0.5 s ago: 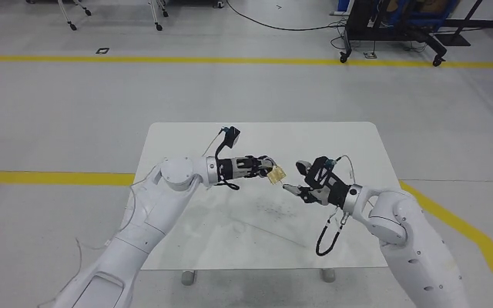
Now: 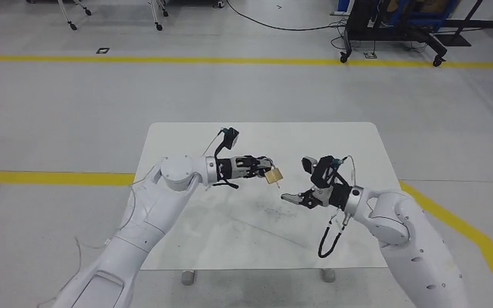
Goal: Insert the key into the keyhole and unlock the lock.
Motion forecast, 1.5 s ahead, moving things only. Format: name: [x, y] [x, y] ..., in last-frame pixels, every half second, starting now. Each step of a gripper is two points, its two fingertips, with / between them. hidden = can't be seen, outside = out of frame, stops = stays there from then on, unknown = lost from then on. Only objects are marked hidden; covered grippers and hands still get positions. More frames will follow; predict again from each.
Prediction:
brass padlock: [273, 172] [266, 203] [263, 203] [257, 203]
small silver key: [277, 184] [269, 213] [265, 213] [257, 214]
robot's left gripper: [272, 164]/[272, 164] [266, 195]/[267, 195] [259, 198]/[281, 188] [262, 173]/[281, 161]
robot's right gripper: [281, 200]/[303, 160] [317, 176]/[332, 149] stops

